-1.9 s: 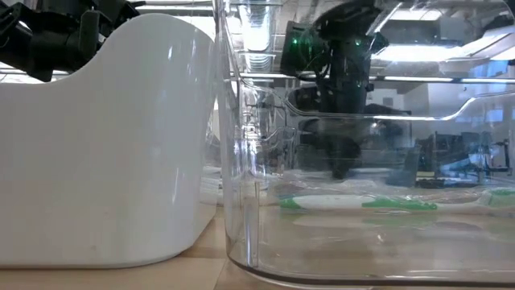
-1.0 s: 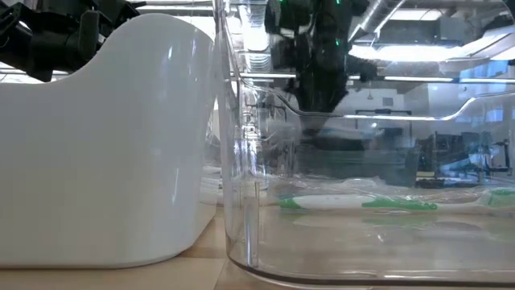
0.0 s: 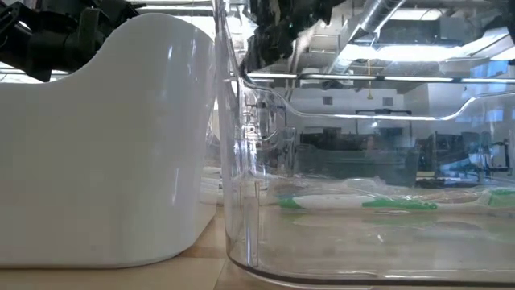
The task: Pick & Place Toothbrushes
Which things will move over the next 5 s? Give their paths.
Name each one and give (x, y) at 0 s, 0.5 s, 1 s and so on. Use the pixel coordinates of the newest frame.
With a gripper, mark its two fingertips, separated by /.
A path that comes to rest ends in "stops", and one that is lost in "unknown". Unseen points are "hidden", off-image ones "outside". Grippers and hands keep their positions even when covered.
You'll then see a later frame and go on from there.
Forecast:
wrapped blue toothbrush: (245, 79) (249, 108) (254, 137) (259, 155) hidden hidden hidden hidden hidden hidden hidden
robot's right gripper: (231, 74)/(230, 74) (224, 108)/(224, 108) (222, 134)/(221, 133) (231, 151)/(230, 150) (236, 163)/(235, 161) (230, 153)/(228, 150) (233, 92)/(232, 91) (241, 63)/(239, 65) (248, 59)/(245, 63) (278, 76)/(274, 82) (311, 82)/(307, 90)

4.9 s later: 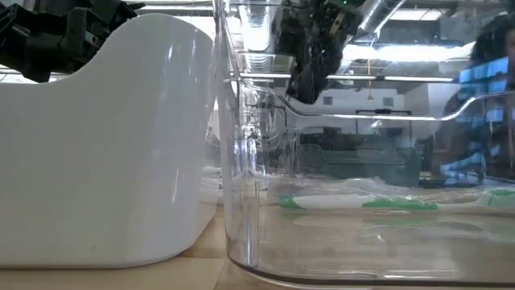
robot's left gripper: (184, 66)/(180, 61) (185, 64)/(180, 60) (177, 48)/(169, 41) (172, 36)/(163, 28) (172, 36)/(163, 28) (170, 32)/(161, 24) stops
robot's right gripper: (306, 90)/(303, 97) (309, 31)/(303, 41) (298, 117)/(295, 123) (300, 136)/(298, 140) (319, 137)/(318, 137) (305, 136)/(303, 136) (312, 150)/(293, 152) (307, 157)/(291, 159) (302, 155)/(285, 157) (301, 164)/(284, 167) (303, 165)/(286, 168)

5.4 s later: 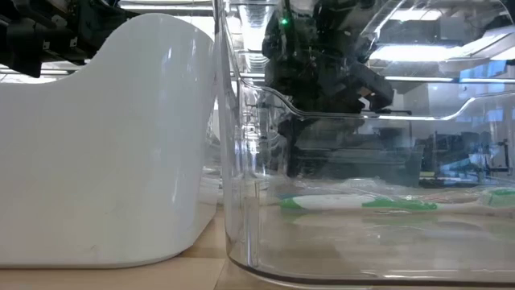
wrapped purple toothbrush: (323, 185) (323, 185) (323, 185) (323, 185) (323, 185) (324, 176) (322, 158) (302, 92) (336, 104) (352, 134) (347, 134)
robot's right gripper: (307, 171)/(291, 176) (306, 173)/(292, 176) (305, 174)/(292, 177) (310, 189)/(297, 190) (308, 191)/(302, 191) (310, 175)/(308, 176) (312, 165)/(310, 165) (299, 93)/(298, 93) (328, 107)/(329, 107) (343, 136)/(344, 135) (334, 135)/(335, 135)

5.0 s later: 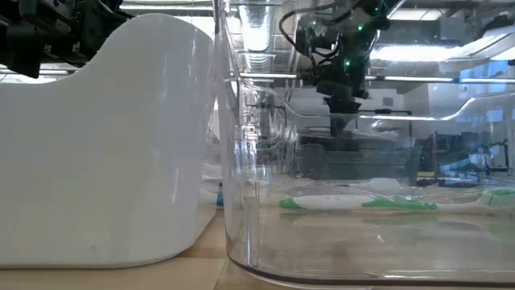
wrapped purple toothbrush: (347, 134) (359, 148) (358, 154) (348, 162) hidden hidden hidden hidden hidden hidden hidden
robot's right gripper: (334, 135)/(335, 135) (343, 150)/(344, 150) (342, 157)/(343, 156) (341, 166)/(341, 166) (341, 182)/(342, 180) (334, 178)/(338, 173) (335, 157)/(340, 152) (324, 144)/(327, 140) (307, 120)/(309, 119) (266, 85)/(267, 84) (257, 70)/(255, 71)

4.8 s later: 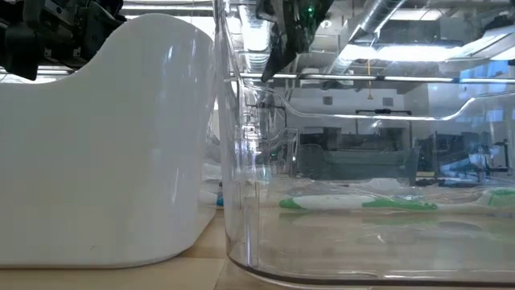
robot's left gripper: (171, 45)/(163, 38) (171, 45)/(163, 38) (171, 45)/(163, 38) (171, 45)/(163, 38) (172, 49)/(165, 43) (174, 52)/(167, 46) (176, 55)/(170, 48) (176, 56)/(169, 50) stops
robot's right gripper: (261, 80)/(261, 80) (261, 50)/(256, 55) (273, 22)/(264, 31) (285, 43)/(274, 51) (381, 124)/(373, 130) (413, 144)/(406, 147) (408, 153)/(401, 155) (409, 165)/(403, 167) (409, 165)/(403, 167) (401, 163)/(396, 165) (409, 164)/(402, 165)

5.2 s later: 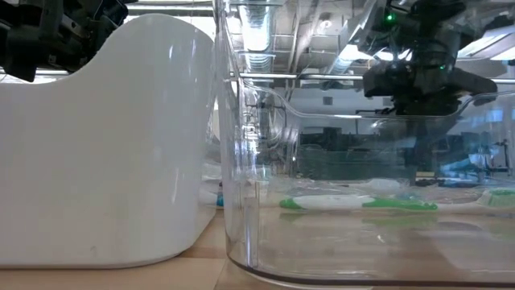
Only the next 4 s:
robot's right gripper: (409, 165)/(400, 166) (424, 176)/(405, 175) (433, 185)/(416, 183) (438, 194)/(422, 192) (443, 199)/(427, 196) (447, 208)/(436, 206) (442, 204)/(436, 203) (441, 204)/(436, 202) (424, 184)/(423, 183)

